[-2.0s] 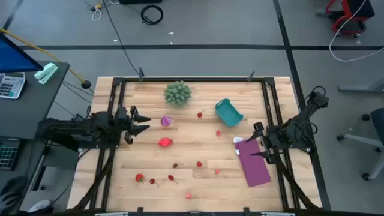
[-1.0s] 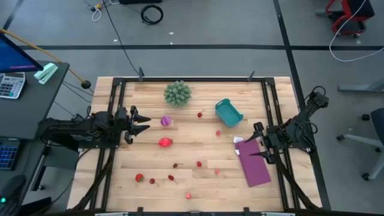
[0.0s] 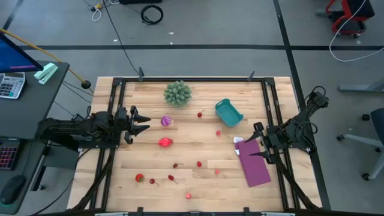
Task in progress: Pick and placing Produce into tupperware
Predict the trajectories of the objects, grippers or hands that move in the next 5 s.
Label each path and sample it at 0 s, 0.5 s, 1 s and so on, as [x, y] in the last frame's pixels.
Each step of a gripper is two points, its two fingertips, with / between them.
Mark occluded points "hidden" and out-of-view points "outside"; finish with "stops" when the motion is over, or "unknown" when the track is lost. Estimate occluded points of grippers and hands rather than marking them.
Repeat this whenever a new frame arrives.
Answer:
robot's left gripper: [151, 120]/[150, 126] [151, 120]/[150, 126] [151, 120]/[150, 126] [152, 121]/[151, 127] [153, 128]/[152, 132] [153, 127]/[152, 133] [154, 119]/[154, 127] [162, 138]/[162, 146] [166, 136]/[166, 147] stops

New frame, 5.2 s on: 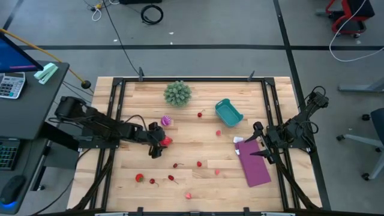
red toy pepper: [166, 142] [166, 142] [178, 133] [203, 119] [226, 110] [229, 111] [230, 114] stops
robot's left gripper: [166, 136]/[167, 147] [168, 137]/[169, 146] [181, 136]/[181, 145] [206, 106]/[210, 115] [231, 102]/[235, 110] [228, 109]/[231, 116] [226, 109]/[230, 117] [226, 105]/[228, 114] [183, 106]/[183, 117] [163, 97]/[164, 109] [165, 98]/[165, 110]
robot's right gripper: [250, 155]/[245, 143] [250, 155]/[245, 143] [250, 155]/[245, 142] [251, 154]/[246, 141] [251, 151]/[247, 138] [251, 151]/[247, 138] [251, 151]/[247, 138] [256, 146]/[249, 137] [254, 142]/[248, 131] [241, 136]/[237, 126] [214, 149]/[212, 136]

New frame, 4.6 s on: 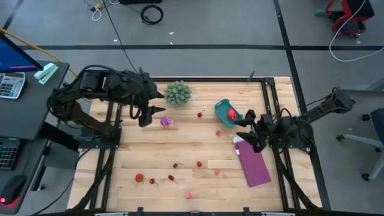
robot's right gripper: [236, 133]/[233, 122] [209, 149]/[207, 136] [210, 144]/[215, 134] [211, 133]/[218, 126] [214, 134]/[223, 128] [215, 135]/[222, 131] [215, 135]/[220, 132] [214, 131]/[217, 128] [227, 114]/[231, 112] [228, 116]/[232, 113] [225, 116]/[229, 113]

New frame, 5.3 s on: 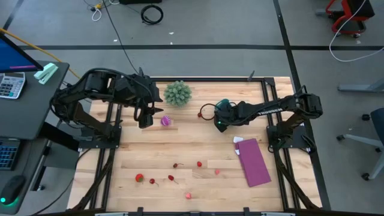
robot's right gripper: [226, 116]/[231, 112] [212, 116]/[217, 111] [194, 118]/[199, 112] [198, 114]/[203, 110] [197, 116]/[202, 111] [197, 118]/[202, 113] [197, 116]/[200, 113] [190, 114]/[191, 107] [194, 111]/[196, 103] [194, 115]/[197, 107] [195, 116]/[198, 109]

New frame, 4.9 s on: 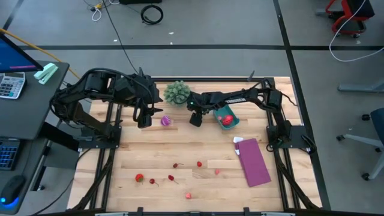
robot's left gripper: [162, 101]/[162, 110] [162, 101]/[162, 110] [162, 101]/[162, 110] [162, 101]/[162, 110] [162, 101]/[163, 110] [162, 104]/[163, 112] [164, 110]/[165, 118] [152, 114]/[155, 121] [147, 119]/[149, 126] [163, 122]/[164, 131] [165, 115]/[168, 124]
robot's right gripper: [194, 116]/[198, 109] [198, 116]/[200, 110] [198, 115]/[200, 112] [200, 109]/[202, 106] [225, 105]/[228, 102] [226, 120]/[230, 116] [214, 120]/[219, 115] [213, 153]/[215, 146] [211, 162]/[213, 154] [209, 159]/[211, 150] [208, 155]/[210, 146]

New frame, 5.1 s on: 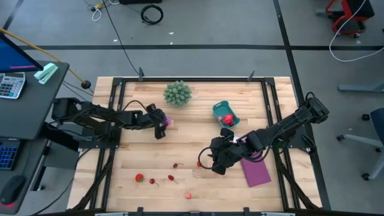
purple striped toy onion: [166, 121] [168, 120] [170, 120] [178, 121] [199, 120] [223, 113] [222, 112] stops
robot's left gripper: [165, 115]/[168, 124] [167, 116]/[171, 125] [169, 116]/[172, 124] [174, 119]/[178, 127] [203, 114]/[206, 124] [221, 109]/[224, 118] [220, 109]/[223, 116] [219, 107]/[223, 116] [215, 98]/[218, 108] [184, 85]/[187, 97] [177, 88]/[179, 100]
robot's right gripper: [208, 155]/[210, 146] [208, 155]/[210, 146] [208, 155]/[210, 146] [208, 152]/[210, 144] [207, 148]/[210, 140] [232, 169]/[237, 162] [238, 166]/[244, 160] [237, 168]/[242, 162] [233, 169]/[238, 162] [214, 180]/[217, 172] [214, 176]/[217, 168]

